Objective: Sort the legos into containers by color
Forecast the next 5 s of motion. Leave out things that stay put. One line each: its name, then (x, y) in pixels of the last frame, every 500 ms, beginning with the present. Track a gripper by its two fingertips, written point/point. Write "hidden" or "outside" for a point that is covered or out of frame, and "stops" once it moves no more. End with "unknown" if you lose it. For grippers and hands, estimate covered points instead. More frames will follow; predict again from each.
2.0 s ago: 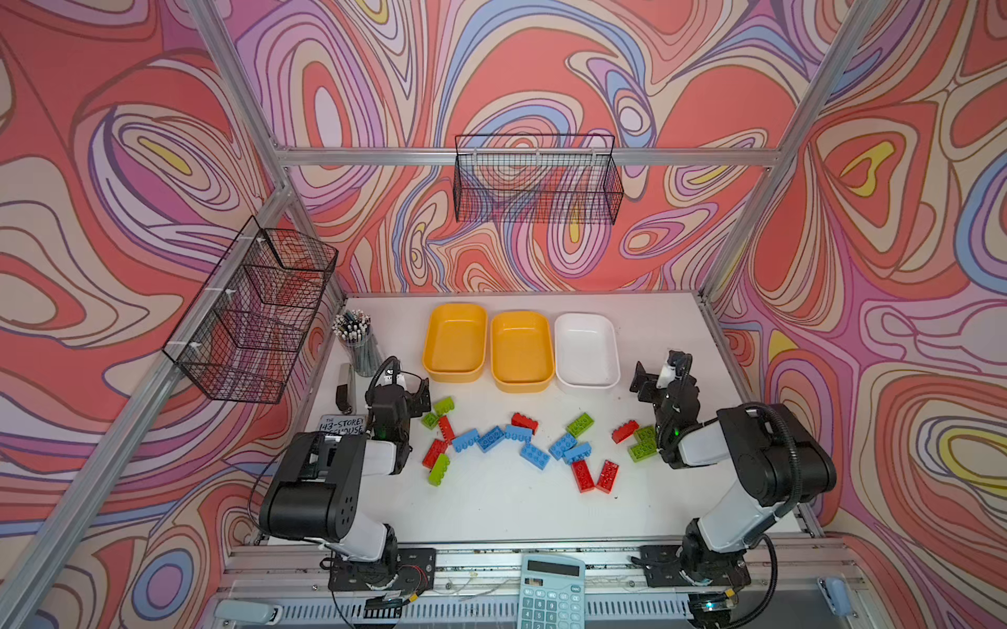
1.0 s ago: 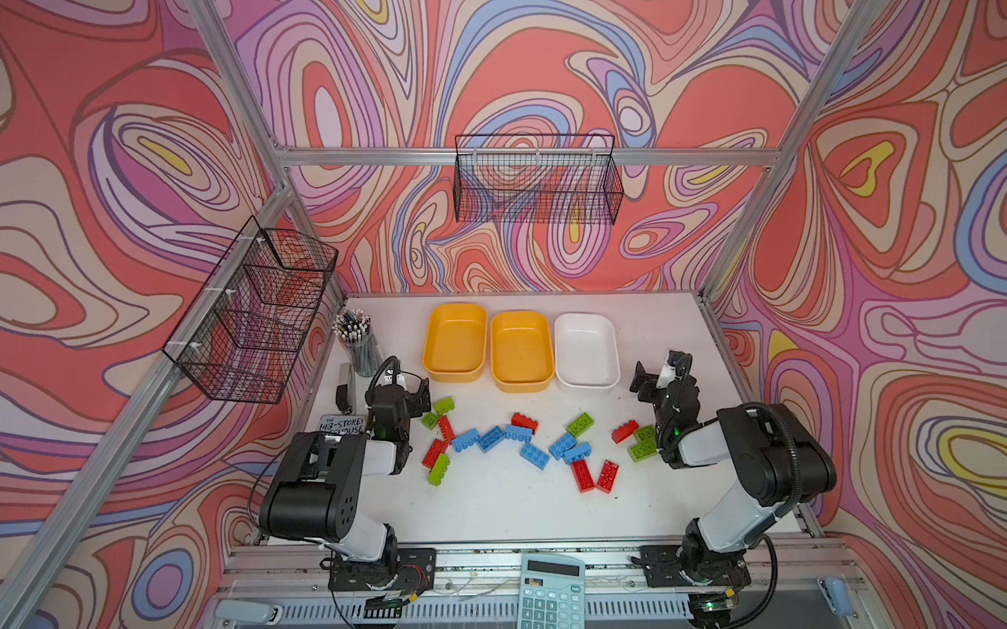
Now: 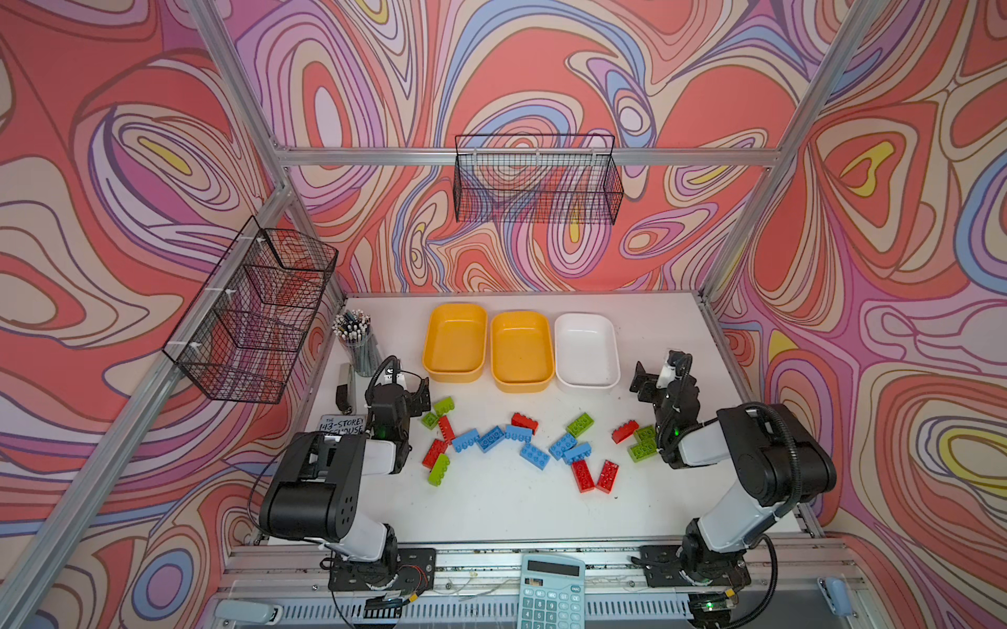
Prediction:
green lego brick: (579, 425) (579, 425) (579, 425) (579, 425) (579, 425) hidden hidden hidden hidden hidden (584, 352)
left gripper: (393, 382)/(426, 382) (392, 379)/(426, 378) (381, 357)/(420, 359) (460, 381)/(491, 386) (488, 416)/(513, 428) (483, 425)/(508, 434) (483, 426)/(509, 436) (484, 425)/(509, 436) (492, 419)/(517, 431) (498, 416)/(521, 429) (504, 414)/(526, 426)
right gripper: (637, 365)/(666, 370) (640, 361)/(668, 366) (658, 332)/(691, 338) (601, 369)/(625, 370) (573, 403)/(593, 400) (567, 423)/(588, 417) (568, 428)/(587, 420) (569, 424)/(586, 417) (573, 393)/(589, 388) (574, 349)/(590, 346) (577, 353)/(600, 353)

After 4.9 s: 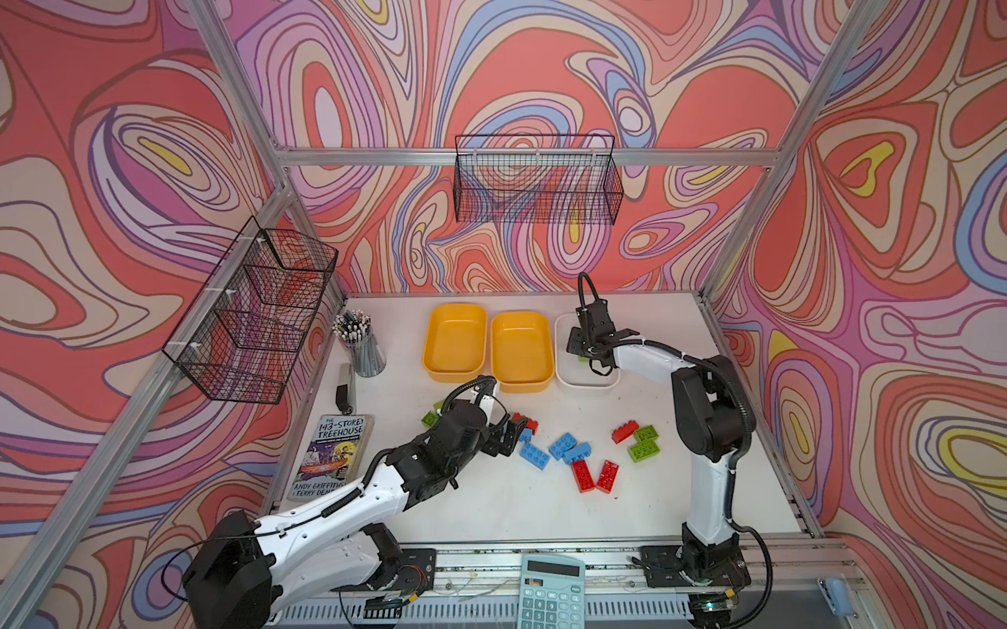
red lego brick: (625, 431) (625, 431) hidden hidden hidden (620, 431) (604, 401) (559, 357) (518, 350) (507, 350) (507, 351)
left gripper: (502, 414)/(524, 426) (516, 418)/(539, 429) (510, 435)/(537, 444) (508, 437)/(535, 447) (507, 437)/(534, 447) (507, 437)/(533, 447) (505, 437)/(532, 447) (495, 437)/(521, 445) (480, 437)/(506, 444) (504, 439)/(531, 449) (522, 446)/(550, 458)
right gripper: (570, 348)/(593, 348) (618, 389)/(638, 386) (607, 423)/(628, 420) (603, 433)/(625, 429) (601, 433)/(623, 429) (606, 425)/(622, 428) (596, 395)/(610, 399) (554, 348)/(566, 357) (518, 336)/(530, 350) (580, 381)/(598, 385) (625, 421)/(646, 424)

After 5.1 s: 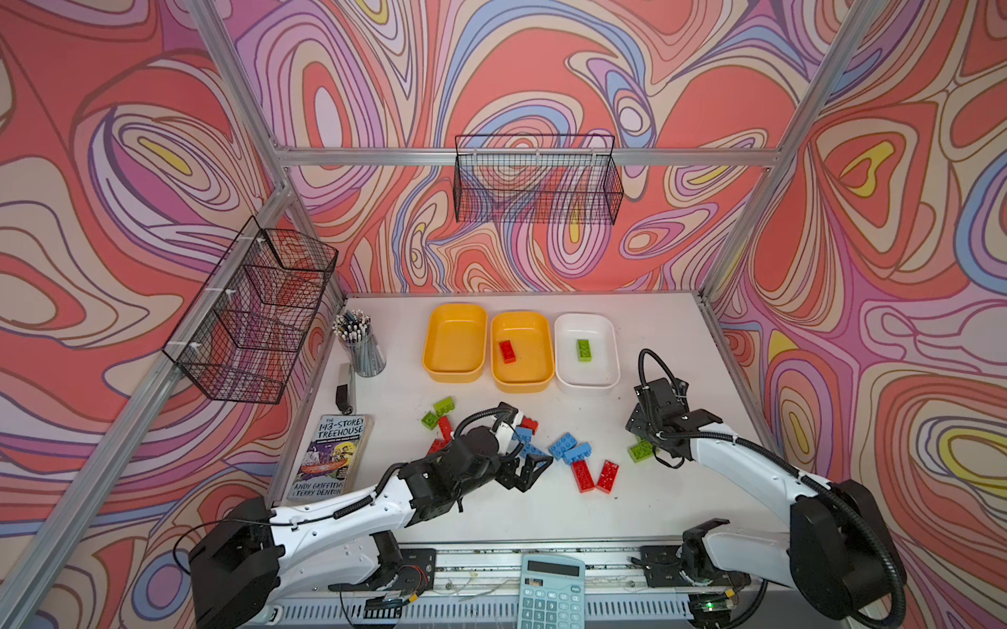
green lego brick: (644, 450) (641, 451) (639, 452) (637, 453) (637, 453) (637, 453) (637, 453) (637, 453) (636, 453) (620, 400) hidden
left gripper: (524, 447)/(552, 459) (520, 447)/(548, 459) (516, 447)/(543, 458) (511, 447)/(538, 458) (505, 442)/(532, 451) (511, 437)/(537, 447) (521, 447)/(549, 459) (516, 451)/(544, 462) (513, 451)/(541, 462) (507, 452)/(536, 462) (496, 451)/(525, 458)
right gripper: (631, 426)/(651, 429) (625, 406)/(644, 409) (619, 386)/(636, 388) (614, 366)/(628, 368) (576, 349)/(590, 354) (579, 346)/(596, 354) (631, 423)/(650, 432) (629, 445)/(647, 458) (625, 447)/(639, 459) (611, 396)/(624, 407) (590, 350)/(603, 362)

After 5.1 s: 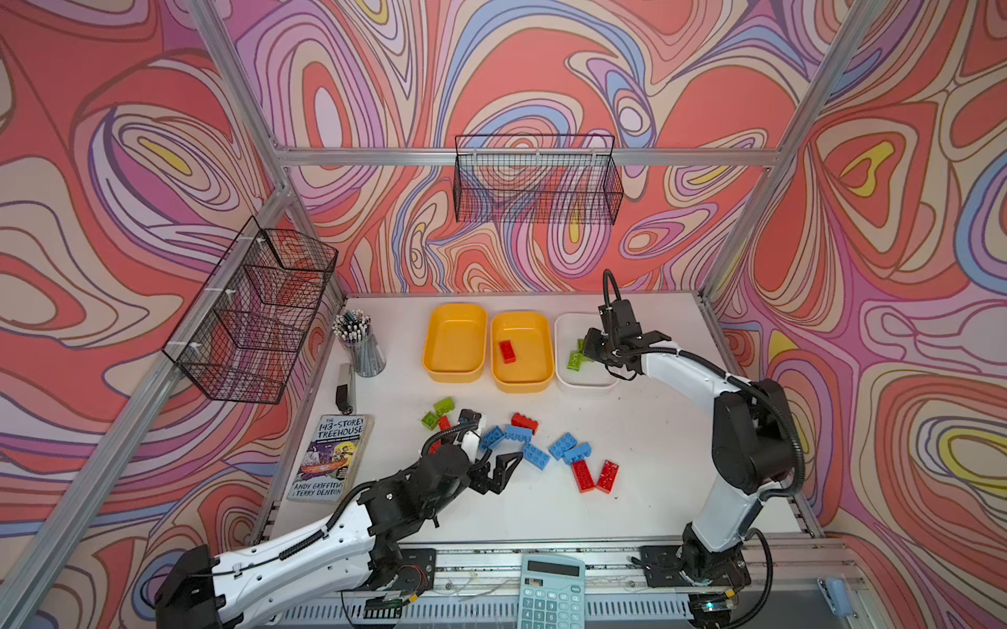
left gripper: (491, 450)/(521, 456) (490, 443)/(519, 450) (479, 442)/(509, 448) (457, 441)/(487, 445) (440, 420)/(464, 423) (442, 407)/(466, 411) (436, 408)/(460, 410) (436, 409)/(456, 407) (438, 409)/(455, 405) (439, 407)/(457, 404) (451, 399)/(468, 396)
right gripper: (584, 343)/(596, 355) (579, 335)/(593, 349) (569, 357)/(581, 372) (553, 395)/(563, 411) (551, 393)/(560, 412) (556, 393)/(565, 414) (558, 398)/(567, 418) (560, 401)/(568, 421) stops

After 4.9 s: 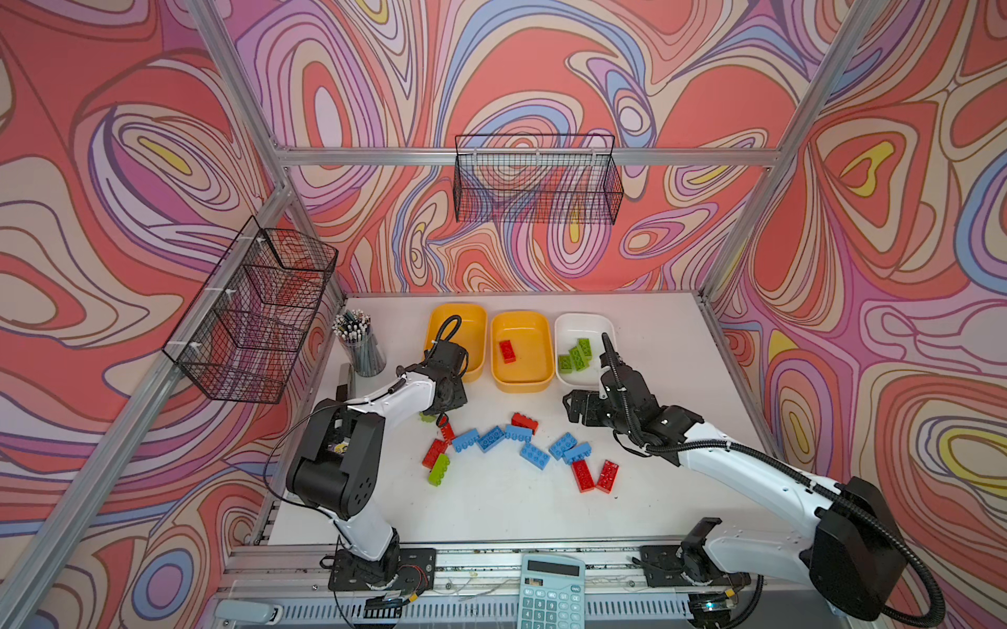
left gripper: (441, 404)/(458, 401) (495, 377)/(512, 374) (559, 357)/(578, 353) (544, 373)/(567, 370) (478, 404)/(501, 405) (429, 419)/(449, 416) (420, 420)/(437, 415) (420, 418)/(434, 414) (426, 412)/(442, 407) (519, 359)/(535, 355) (567, 357)/(584, 352)
right gripper: (565, 398)/(571, 420) (580, 399)/(588, 422) (609, 401)/(615, 427) (612, 404)/(618, 431) (594, 403)/(601, 428) (575, 395)/(583, 419) (568, 392)/(576, 415) (565, 392)/(571, 414) (570, 390)/(576, 414) (599, 392)/(604, 418) (617, 396)/(621, 426)

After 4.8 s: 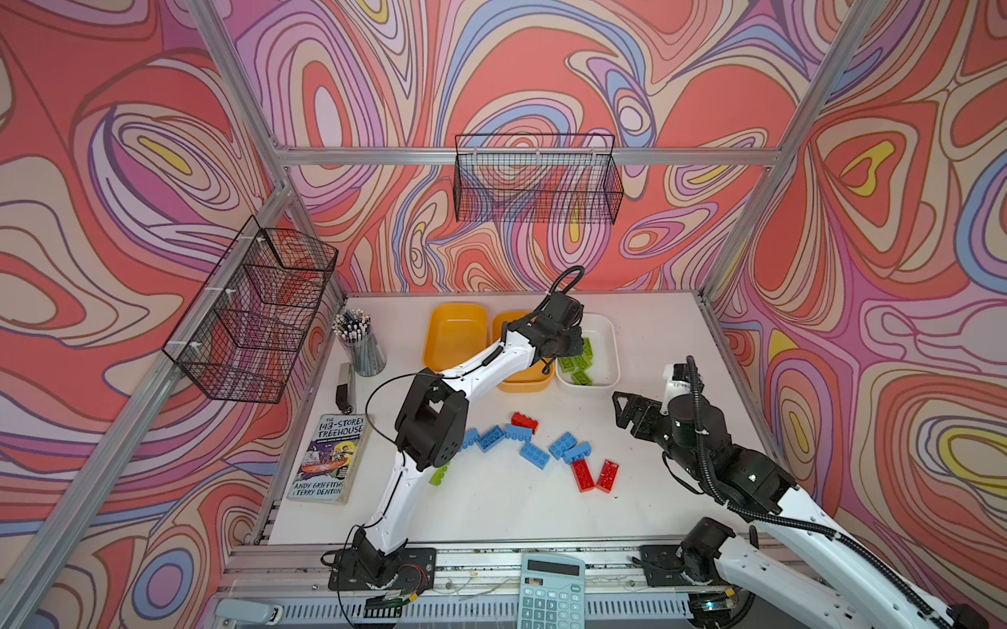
long green lego brick: (439, 469) (439, 469) (439, 469) (439, 469) hidden hidden hidden hidden hidden hidden (587, 365)
left gripper: (565, 354)/(581, 351) (571, 362)/(589, 353) (510, 409)/(531, 402) (446, 459)/(469, 456) (436, 474)/(460, 473) (443, 473)/(463, 472) (455, 467)/(472, 465) (491, 427)/(509, 424) (528, 387)/(545, 384) (558, 367)/(578, 361) (578, 359)/(600, 349)
right gripper: (614, 395)/(618, 425) (621, 398)/(624, 429) (601, 398)/(606, 426) (578, 392)/(585, 417) (576, 386)/(583, 411) (578, 387)/(586, 412) (582, 389)/(590, 414) (593, 391)/(600, 418) (604, 393)/(610, 422) (611, 395)/(616, 425) (616, 398)/(619, 428)

